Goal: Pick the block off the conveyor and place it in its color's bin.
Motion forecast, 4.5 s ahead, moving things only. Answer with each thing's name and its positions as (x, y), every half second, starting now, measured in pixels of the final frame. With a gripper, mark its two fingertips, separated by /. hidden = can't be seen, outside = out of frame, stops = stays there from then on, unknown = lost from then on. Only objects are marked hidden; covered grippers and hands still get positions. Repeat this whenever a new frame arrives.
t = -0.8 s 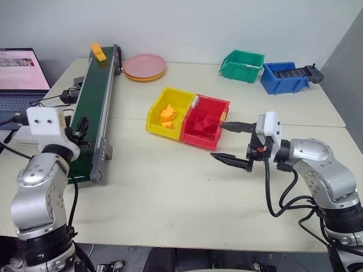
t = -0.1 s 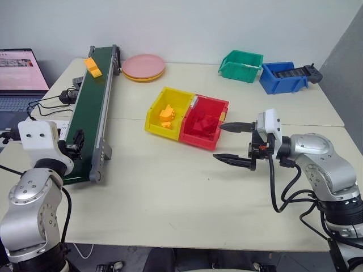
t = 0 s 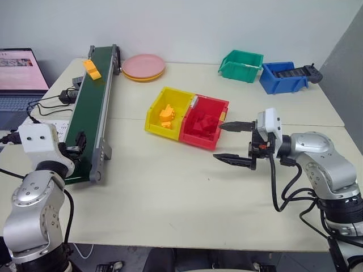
yellow-orange toy block: (92, 70) (88, 84) (82, 101) (77, 118) (73, 135) (105, 128) (145, 116) (171, 115) stops
left gripper: (55, 132)/(82, 132) (58, 127)/(86, 126) (61, 125)/(88, 124) (66, 123)/(93, 122) (67, 133)/(85, 131) (101, 122)/(115, 122) (142, 105)/(157, 108) (164, 95)/(182, 100) (155, 95)/(176, 99) (149, 95)/(172, 99)
right gripper: (219, 126)/(213, 155) (218, 127)/(213, 156) (217, 126)/(212, 155) (215, 127)/(211, 157) (215, 128)/(211, 157) (223, 122)/(215, 152) (232, 115)/(220, 145) (239, 110)/(224, 140) (244, 107)/(229, 136) (247, 105)/(232, 133)

